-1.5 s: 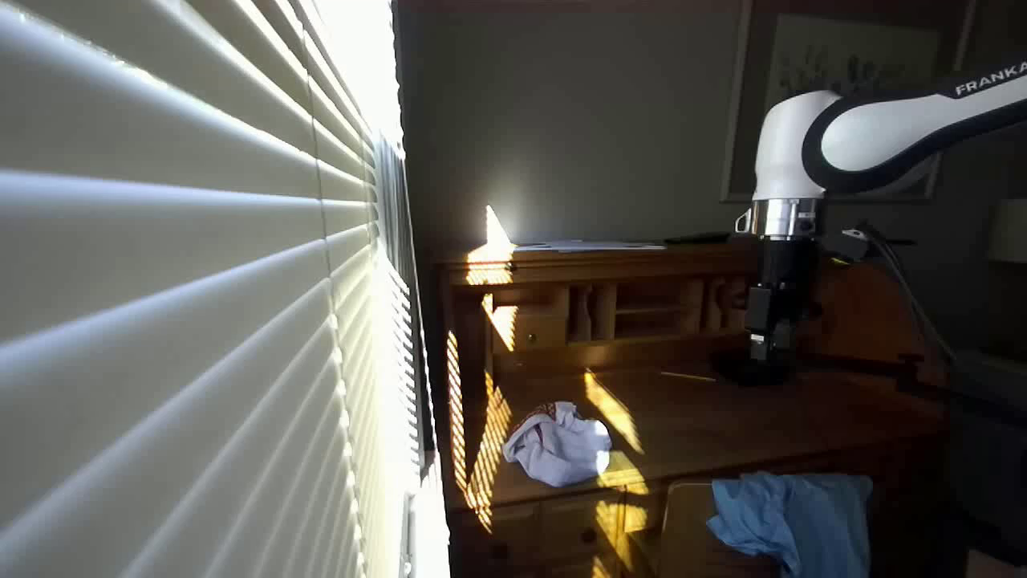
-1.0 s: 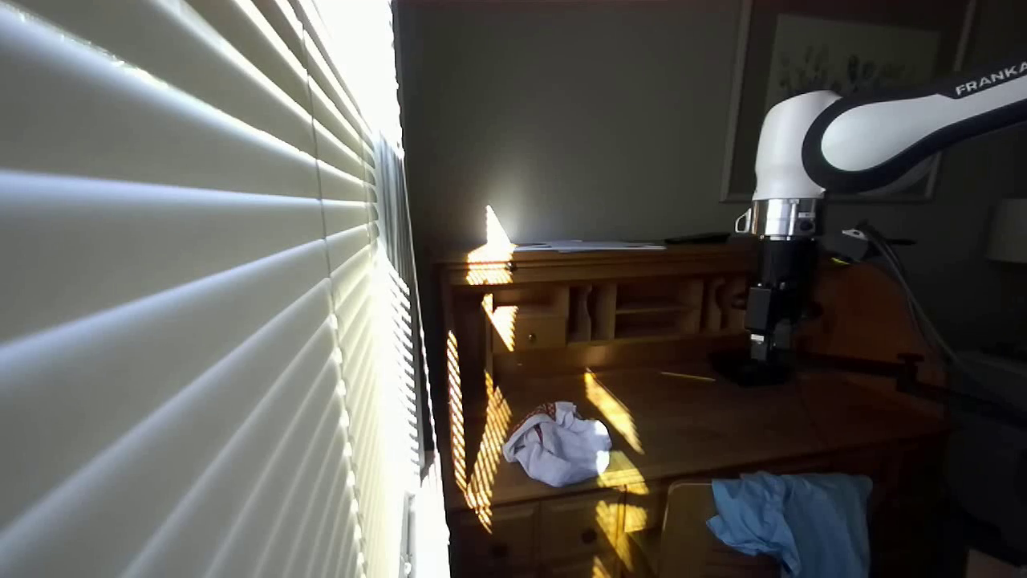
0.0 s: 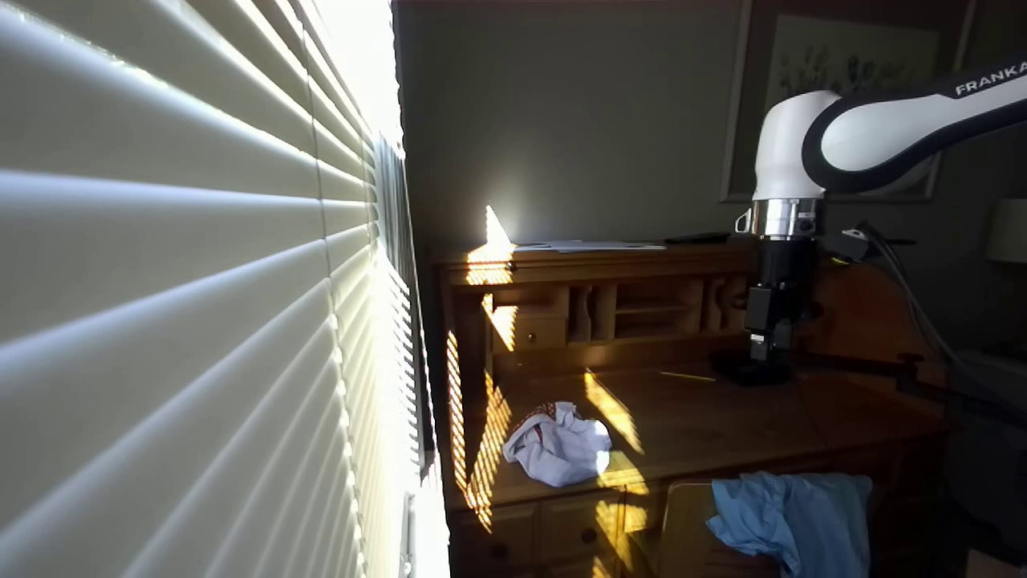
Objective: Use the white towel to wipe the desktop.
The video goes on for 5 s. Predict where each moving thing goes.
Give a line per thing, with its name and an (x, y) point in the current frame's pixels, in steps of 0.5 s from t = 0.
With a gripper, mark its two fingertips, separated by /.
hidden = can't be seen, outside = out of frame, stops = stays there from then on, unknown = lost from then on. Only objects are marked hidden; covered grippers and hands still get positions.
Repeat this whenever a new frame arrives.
gripper: (779, 346)/(757, 355) (766, 346)/(744, 355) (699, 358)/(685, 369) (647, 375)/(630, 387) (611, 380)/(592, 393) (598, 388)/(580, 401) (600, 392)/(582, 405) (593, 412)/(574, 426) (570, 421)/(555, 433) (545, 430)/(539, 434) (547, 425)/(545, 427)

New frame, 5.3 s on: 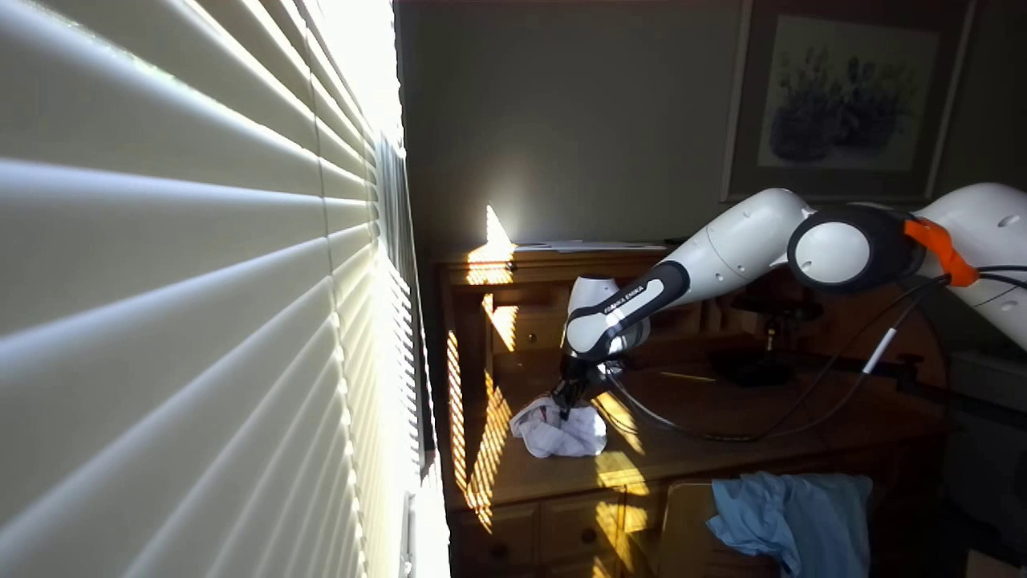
white towel: (560, 427) (600, 419) (639, 413) (617, 409) (563, 409) (534, 417) (558, 415) (591, 405) (568, 406) (541, 403) (534, 395)
gripper: (565, 417)/(563, 418) (603, 412)/(600, 412) (648, 416)/(645, 416) (626, 401)/(623, 401) (566, 389)/(563, 389) (530, 409)/(528, 409) (570, 411)/(568, 412) (608, 399)/(606, 401) (579, 400)/(577, 401) (542, 396)/(540, 397) (542, 376)/(541, 377)

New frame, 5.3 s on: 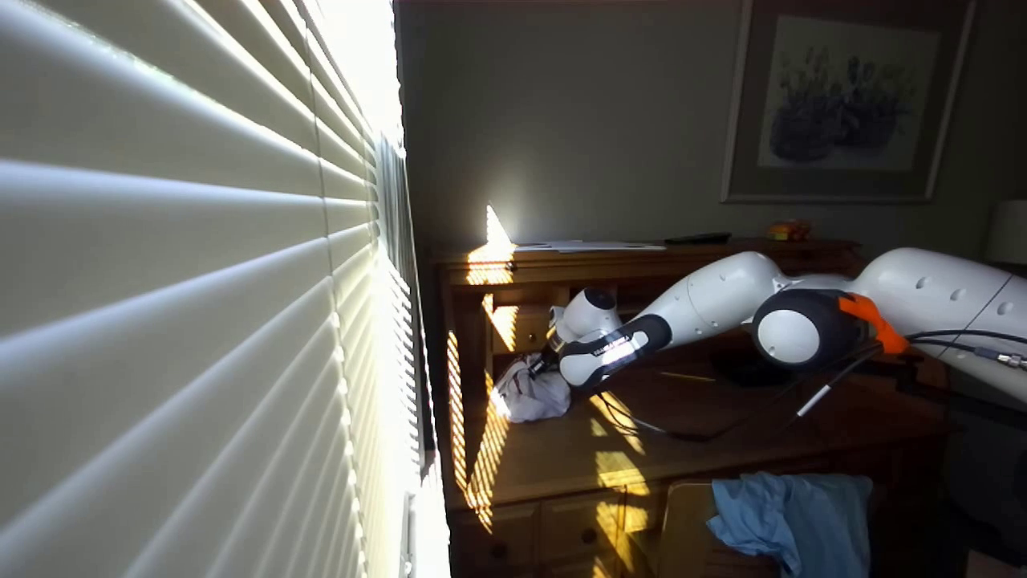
white towel: (531, 390) (527, 389) (528, 390) (526, 390) (521, 391) (526, 390) (554, 384) (577, 378) (570, 378) (545, 381) (518, 384)
gripper: (534, 375)/(532, 377) (526, 374)/(525, 375) (529, 377)/(527, 379) (526, 375)/(524, 377) (513, 377)/(511, 379) (524, 383)/(523, 385) (560, 371)/(558, 373) (588, 369)/(585, 370) (580, 362)/(577, 363) (544, 364)/(542, 365) (505, 374)/(503, 375)

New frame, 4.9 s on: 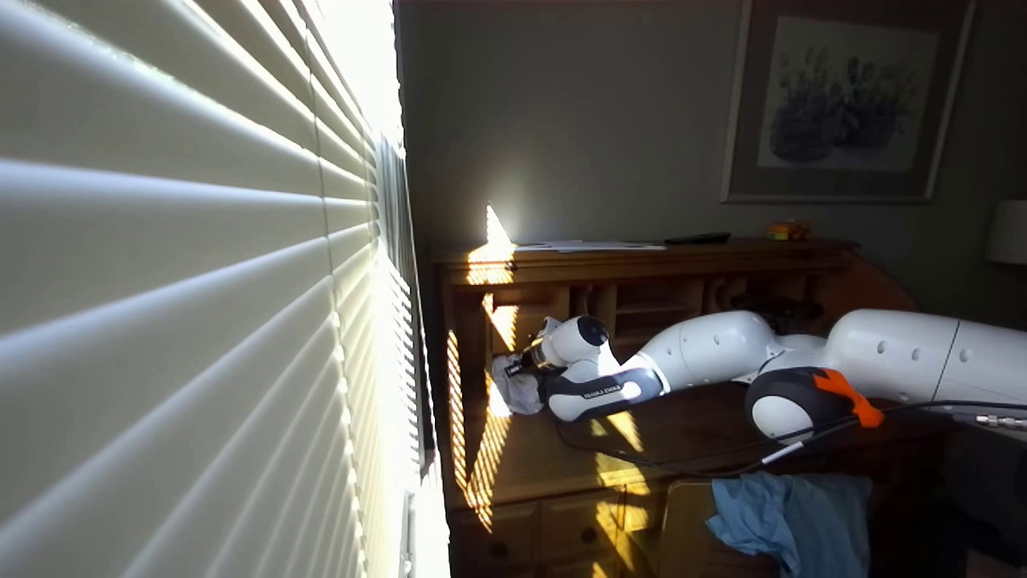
white towel: (518, 384) (516, 388) (533, 382) (553, 379) (568, 377) (547, 383) (538, 388) (533, 392) (528, 397) stops
gripper: (510, 372)/(508, 373) (508, 375)/(506, 376) (541, 371)/(539, 371) (565, 370)/(563, 371) (584, 370)/(581, 371) (554, 374)/(552, 375) (515, 391)/(513, 391) (513, 387)/(510, 387) (514, 397)/(507, 402) (517, 393)/(503, 404) (513, 398)/(499, 410)

